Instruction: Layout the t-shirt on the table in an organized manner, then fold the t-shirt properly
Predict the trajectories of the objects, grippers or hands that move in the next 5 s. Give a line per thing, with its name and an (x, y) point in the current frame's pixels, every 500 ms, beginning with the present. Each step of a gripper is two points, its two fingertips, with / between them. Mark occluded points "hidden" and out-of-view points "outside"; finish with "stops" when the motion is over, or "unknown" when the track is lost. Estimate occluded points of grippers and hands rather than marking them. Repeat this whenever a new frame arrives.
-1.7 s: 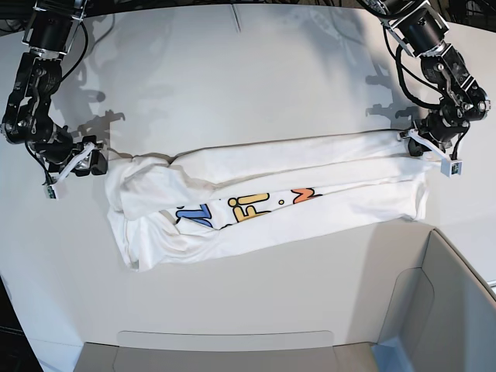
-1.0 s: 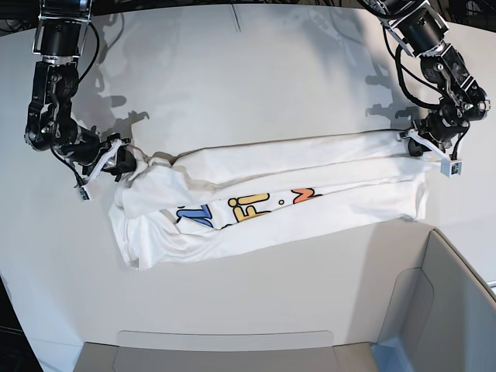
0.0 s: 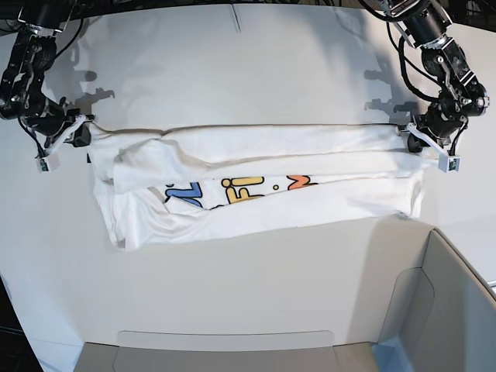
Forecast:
white printed t-shirt: (251, 178) (250, 164) (248, 149) (249, 148) (250, 146) (250, 146) (251, 148) (254, 150) (259, 152) (263, 153) (263, 153)
robot's left gripper: (405, 129)/(403, 129) (411, 105)/(409, 105) (415, 99)/(405, 97) (422, 98)/(410, 96) (423, 99)/(411, 97) (423, 107)/(414, 106) (423, 107)/(414, 106) (433, 107)/(424, 106) (446, 114)/(437, 113) (464, 111)/(456, 112) (470, 117)/(462, 117)
robot's right gripper: (85, 144)/(84, 144) (67, 124)/(67, 124) (71, 99)/(71, 99) (71, 117)/(71, 117) (70, 119)/(70, 119) (109, 149)/(107, 150) (148, 146)/(146, 147) (147, 150)/(145, 151) stops

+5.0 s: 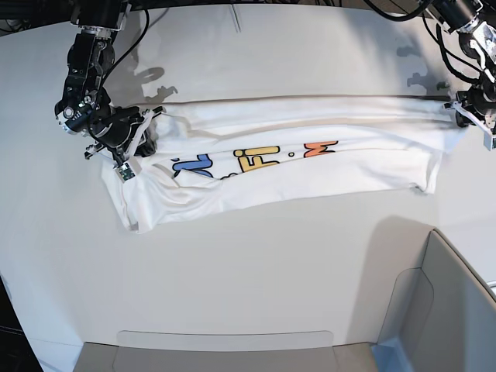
white printed t-shirt: (263, 153) (260, 154) (257, 154) (259, 154) (259, 154) (257, 154) (256, 154) (253, 153) (247, 149) stops
robot's left gripper: (470, 117)/(462, 117) (476, 119)/(462, 119) (461, 123)/(440, 121) (476, 122)/(456, 124) (472, 131)/(450, 131) (465, 125)/(445, 126) (463, 139)/(444, 141) (430, 132)/(410, 132) (455, 145)/(433, 145) stops
robot's right gripper: (143, 149)/(141, 150) (143, 149)/(141, 150) (141, 149)/(140, 150) (141, 149)/(139, 150) (141, 149)/(139, 150) (141, 148)/(139, 149) (140, 148)/(139, 149) (140, 148)/(138, 149) (131, 142)/(129, 143) (119, 179)/(117, 180) (108, 190)/(106, 191)

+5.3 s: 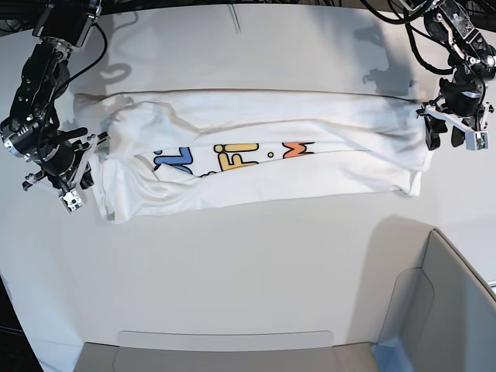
robot's right gripper: (87, 187)/(85, 188) (89, 194)/(87, 195) (88, 195)/(86, 196) (65, 216)/(63, 217) (62, 210)/(60, 211) (44, 209)/(42, 209) (20, 208)/(18, 208) (47, 218)/(44, 218) (38, 246)/(36, 247) stops

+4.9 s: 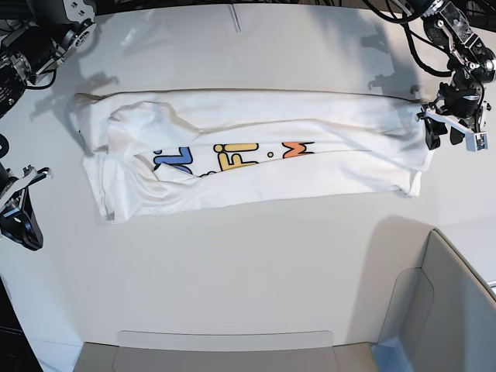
robot's left gripper: (448, 141)/(428, 142) (449, 141)/(428, 143) (467, 137)/(448, 140) (490, 124)/(471, 127) outside/(481, 102) outside/(492, 75) outside/(486, 34) outside outside outside outside
robot's right gripper: (37, 246)/(34, 247) (38, 239)/(36, 240) (43, 224)/(41, 225) (34, 199)/(32, 199) (26, 166)/(24, 167) (18, 121)/(16, 122) (28, 72)/(26, 72) (33, 33)/(31, 33) (26, 7)/(24, 7) (35, 6)/(33, 6) (62, 0)/outside

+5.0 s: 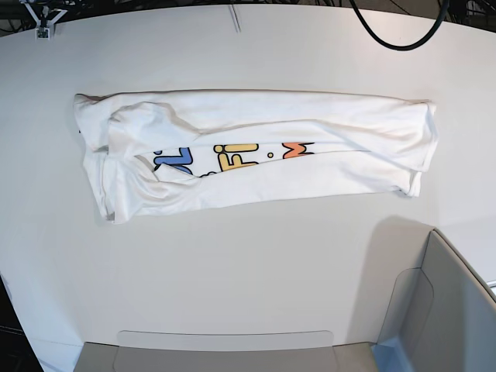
robot's left gripper: outside outside outside (410, 5)/(397, 15) (435, 22)/(425, 35) (444, 17)/(435, 31) (455, 11)/(446, 23) (474, 16)/(464, 28) outside outside outside
robot's right gripper: (62, 0)/outside (61, 6)/(59, 6) (49, 13)/(47, 13) (32, 26)/(31, 25) (16, 70)/(14, 70) (6, 71)/(4, 70) outside outside outside outside outside

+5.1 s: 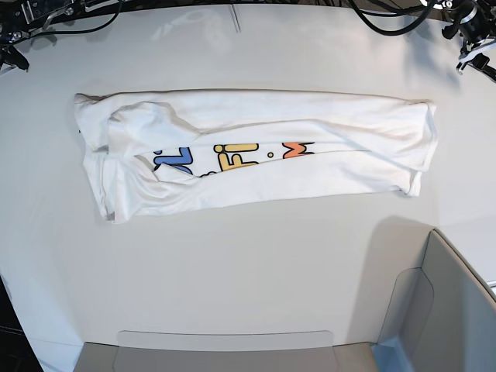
robot's left gripper: outside outside/(491, 91) (493, 105)/(476, 116) (485, 123)/(466, 133) (484, 127)/(465, 136) (472, 114)/(453, 123) stops

